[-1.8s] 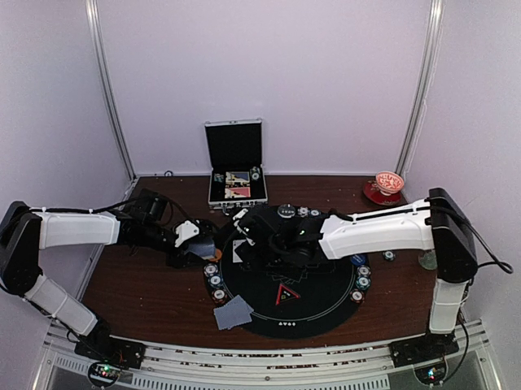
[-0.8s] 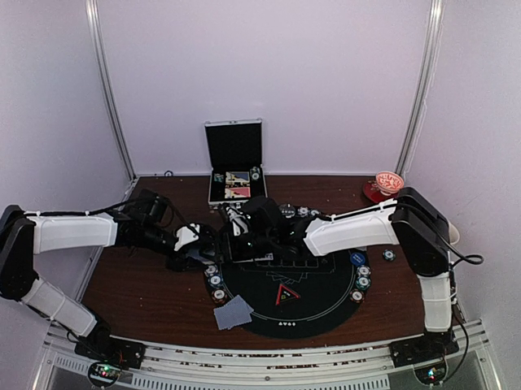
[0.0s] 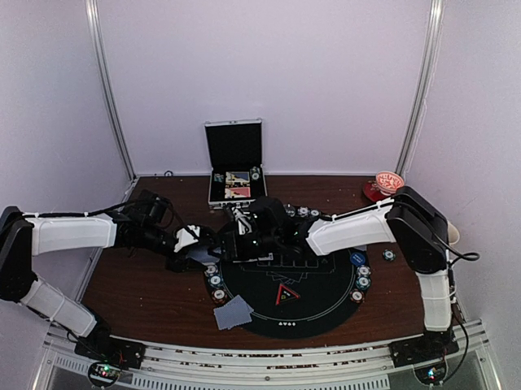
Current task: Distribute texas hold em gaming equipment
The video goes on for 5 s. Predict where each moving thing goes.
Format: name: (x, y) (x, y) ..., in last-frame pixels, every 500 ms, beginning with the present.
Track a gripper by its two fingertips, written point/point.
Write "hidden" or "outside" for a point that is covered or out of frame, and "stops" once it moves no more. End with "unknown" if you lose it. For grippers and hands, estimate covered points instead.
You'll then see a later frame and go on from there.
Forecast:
red number playing card: (204, 254) (214, 249) (225, 243) (242, 235) (274, 223) hidden hidden hidden hidden hidden hidden
robot's right gripper: (210, 251)/(217, 252) (217, 250)/(221, 251) (218, 251)/(218, 251) (249, 227)/(249, 227) (290, 221)/(290, 221) (289, 233)/(289, 233) (278, 243)/(278, 243) (278, 250)/(278, 250) (274, 254)/(278, 247) (267, 254)/(274, 243) (243, 239)/(266, 221)

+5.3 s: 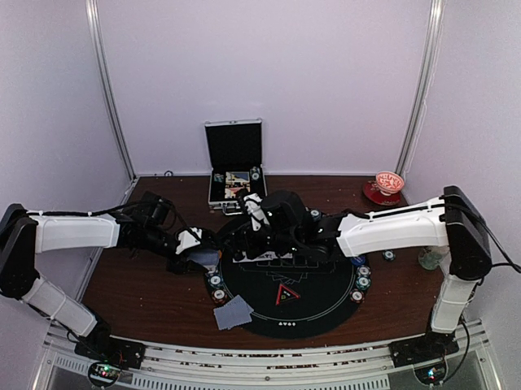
robot's right gripper: (220, 242)/(245, 232) (209, 252)/(233, 244) (251, 280)/(279, 271) (266, 301)/(294, 286) (272, 304)/(294, 288) (276, 303)/(292, 291) (293, 288)/(311, 276) (322, 254)/(341, 247) (327, 266)/(344, 259) (331, 268)/(349, 261) (333, 268)/(350, 262)

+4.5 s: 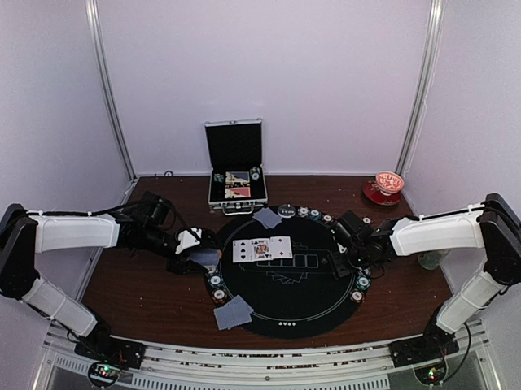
blue-backed playing card: (204, 257) (204, 257) (204, 257) (204, 257) (203, 257) (202, 257) (202, 257) (202, 257) (208, 258) (222, 257) (281, 228)
robot's right gripper: (331, 268)/(349, 261) (333, 268)/(350, 262) (331, 269)/(352, 261) (320, 255)/(347, 247) (235, 247)/(264, 240) (206, 251)/(233, 248) (202, 256)/(224, 254) (209, 254)/(222, 253) (216, 254)/(219, 253) (229, 248)/(229, 248) (285, 226)/(285, 226)

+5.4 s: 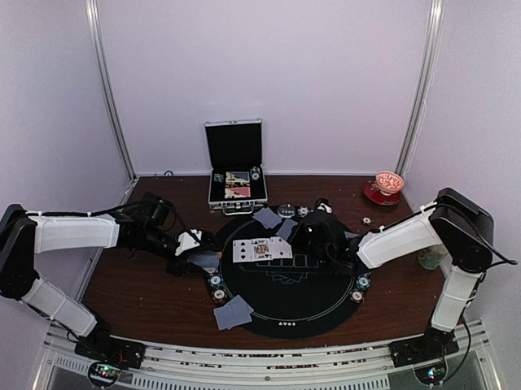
blue-backed playing card: (288, 230) (299, 230) (300, 236) (299, 240) (301, 247) (301, 249) hidden hidden hidden hidden hidden
robot's right gripper: (294, 229)/(294, 229) (304, 232)/(304, 232) (302, 234)/(304, 237) (296, 240)/(303, 245) (302, 240)/(312, 247) (299, 240)/(314, 248) (232, 228)/(254, 232) (205, 255)/(226, 254) (201, 262)/(220, 260) (208, 258)/(219, 257) (213, 258)/(223, 255)

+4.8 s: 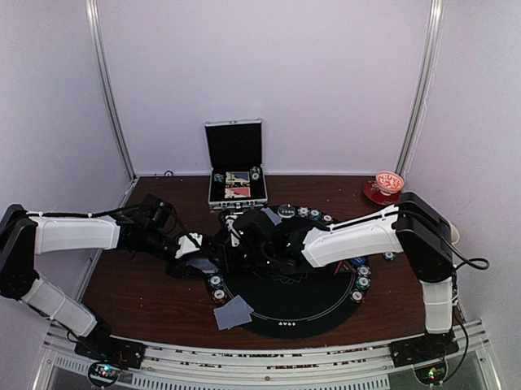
blue-backed playing card: (203, 264) (206, 265) (210, 265) (236, 258) (283, 238) (313, 230) (324, 232) (321, 239) (321, 242) stops
robot's right gripper: (211, 257)/(221, 256) (215, 260)/(224, 257) (220, 257)/(220, 257) (240, 255)/(240, 255) (288, 234)/(288, 234) (325, 228)/(325, 228) (330, 235)/(330, 235) (327, 242)/(327, 242) (323, 240)/(327, 246) (324, 238)/(331, 247) (326, 228)/(340, 244)

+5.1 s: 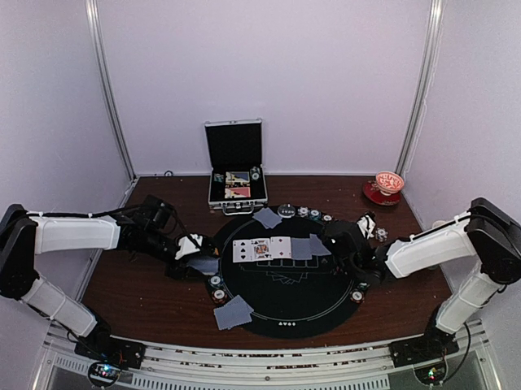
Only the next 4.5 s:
blue-backed card deck: (203, 265) (213, 260) (263, 288) (316, 303) (325, 318) (322, 327) (317, 330) stops
robot's left gripper: (208, 259)/(206, 278) (217, 252)/(215, 271) (272, 283)/(266, 303) (318, 303)/(313, 320) (324, 319)/(318, 335) (324, 322)/(315, 342) (321, 318)/(307, 348) (278, 227)/(275, 266) (149, 178)/(167, 198) (151, 194)/(170, 206)
robot's right gripper: (325, 224)/(342, 242) (314, 208)/(342, 222) (352, 203)/(381, 215) (378, 204)/(406, 218) (389, 202)/(415, 217) (386, 205)/(412, 220) (384, 206)/(410, 220) (381, 209)/(411, 220) (375, 220)/(405, 229) (384, 217)/(412, 229)

